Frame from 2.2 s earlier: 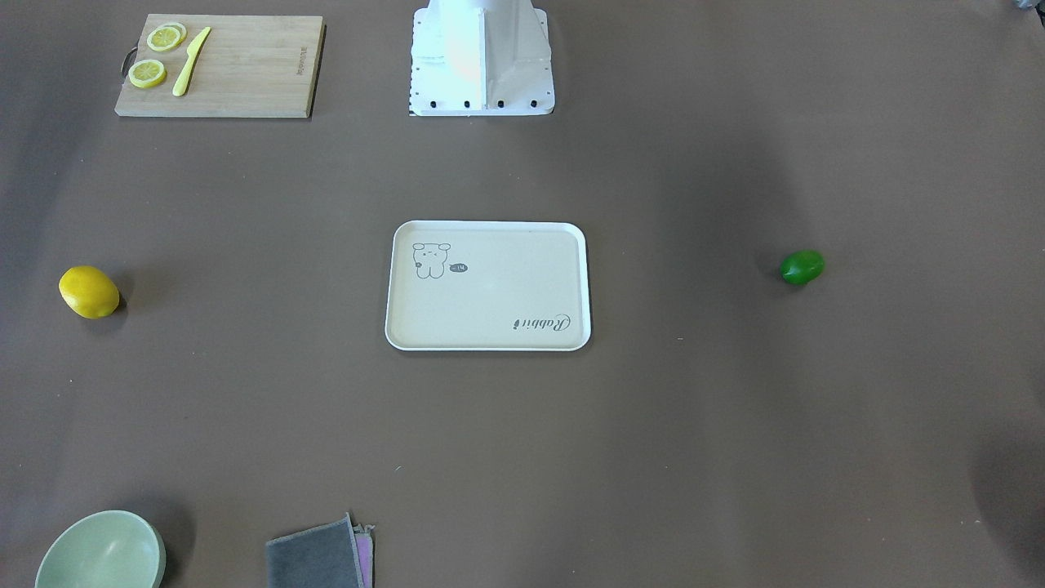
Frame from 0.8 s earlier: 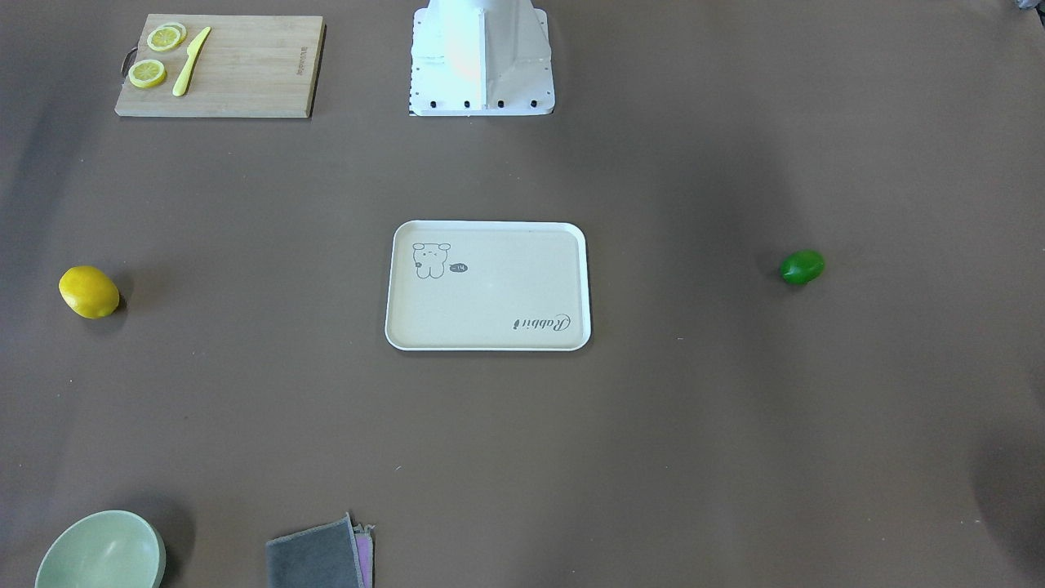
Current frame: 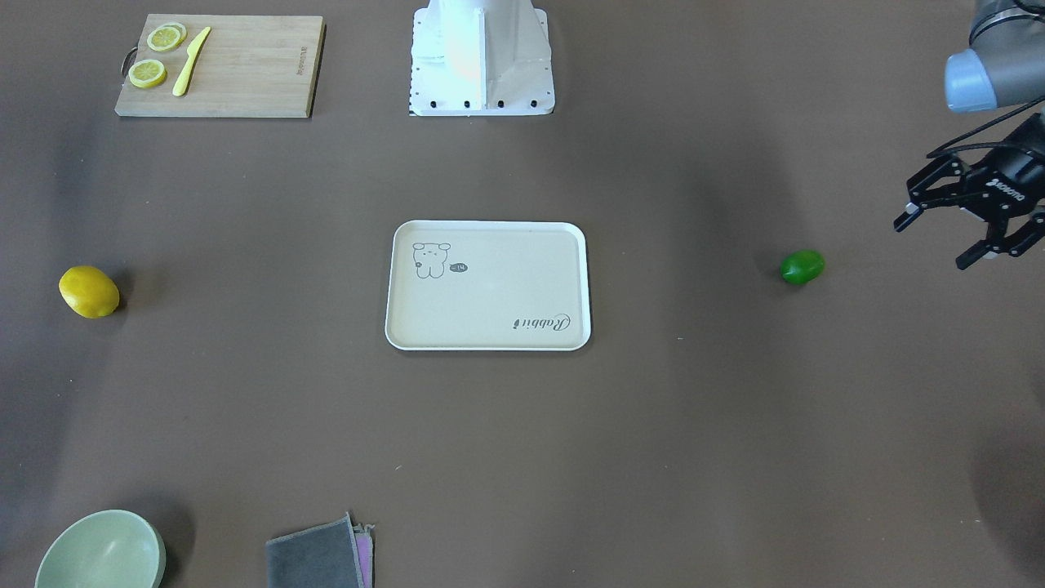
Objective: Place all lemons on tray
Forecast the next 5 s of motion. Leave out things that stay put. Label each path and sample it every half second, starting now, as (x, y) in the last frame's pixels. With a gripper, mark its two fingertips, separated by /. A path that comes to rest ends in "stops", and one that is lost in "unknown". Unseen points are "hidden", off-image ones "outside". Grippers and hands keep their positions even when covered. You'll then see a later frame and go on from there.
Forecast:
green lime: (802, 266) (802, 266) (802, 266) (802, 266) (793, 265) (780, 264) (714, 264) (620, 266) (538, 268) stops
robot's left gripper: (960, 265)/(901, 230) (850, 279)/(798, 252) (852, 292)/(799, 267) (835, 287)/(785, 259) (828, 285)/(780, 258) (796, 280)/(767, 262) (710, 285)/(681, 267) (572, 270)/(543, 253) (580, 271)/(534, 242) (695, 276)/(647, 242) (730, 278)/(682, 244)
robot's right gripper: outside (44, 229)/outside (49, 229)/outside (50, 229)/outside (50, 229)/outside (50, 230)/outside (51, 231)/outside (53, 235)/outside (59, 240)/outside (56, 245)/outside (95, 271)/(27, 288)

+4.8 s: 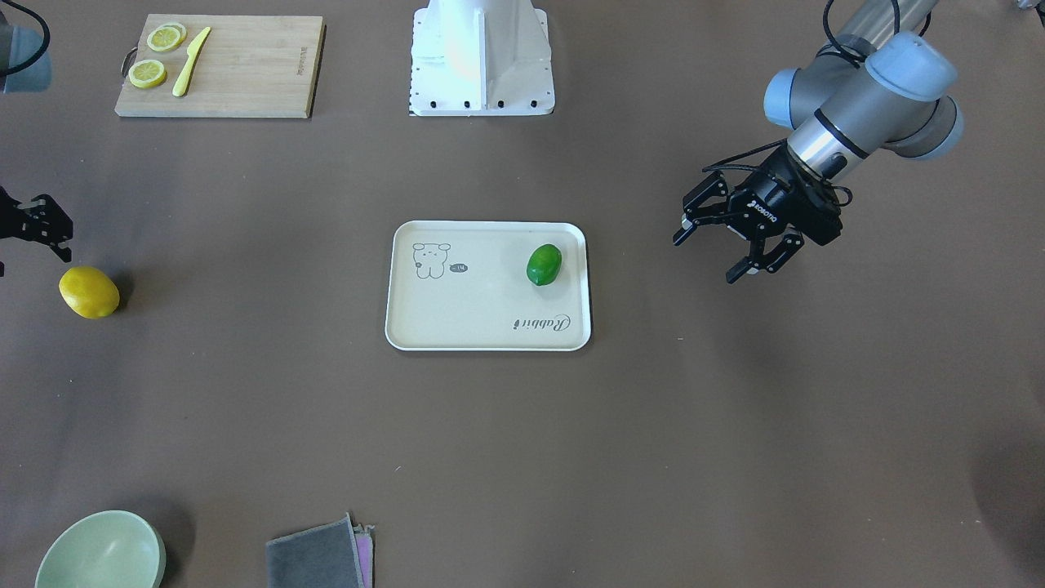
yellow lemon: (90, 292) (90, 292) (94, 292) (101, 291) (117, 290) (260, 285) (332, 290) (399, 295) (439, 299) stops
robot's left gripper: (726, 278)/(677, 243) (731, 279)/(682, 244) (731, 279)/(682, 245) (730, 279)/(682, 245) (729, 278)/(680, 245) (725, 279)/(677, 244) (724, 279)/(676, 244) (724, 279)/(676, 245) (726, 279)/(678, 245) (751, 283)/(702, 250) (870, 305)/(812, 269)
robot's right gripper: (69, 258)/(1, 272) (113, 276)/(45, 295) (112, 284)/(45, 302) (115, 289)/(65, 303) (146, 287)/(99, 296) (288, 291)/(248, 287) (396, 279)/(357, 272) (451, 285)/(412, 276) (442, 270)/(382, 257) (286, 236)/(211, 231) (75, 217)/outside

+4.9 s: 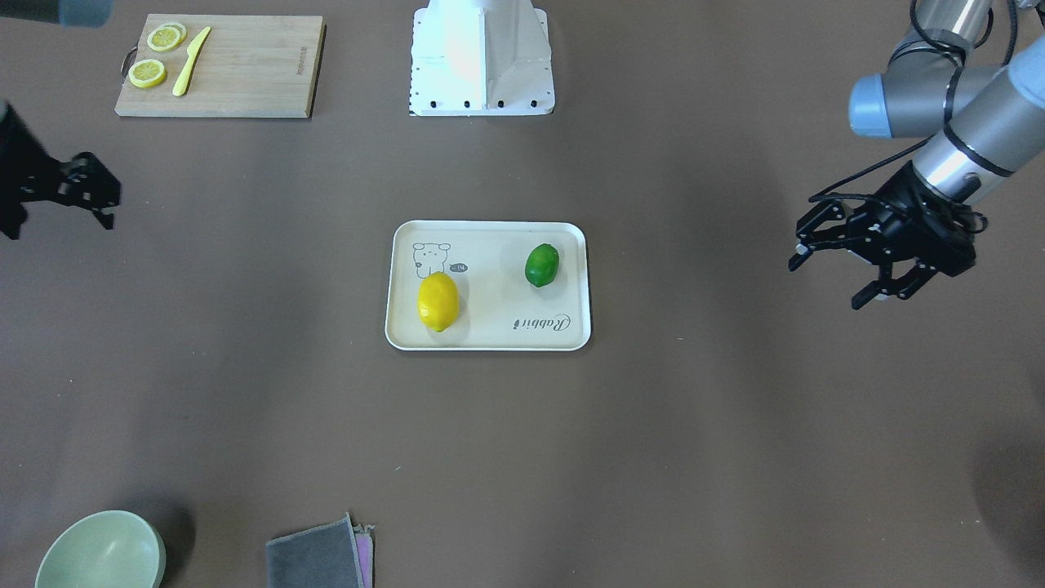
robot's left gripper: (848, 303)/(791, 268) (989, 307)/(921, 270) outside outside outside outside stops
robot's right gripper: (108, 225)/(21, 233) outside outside outside outside outside outside outside outside stops

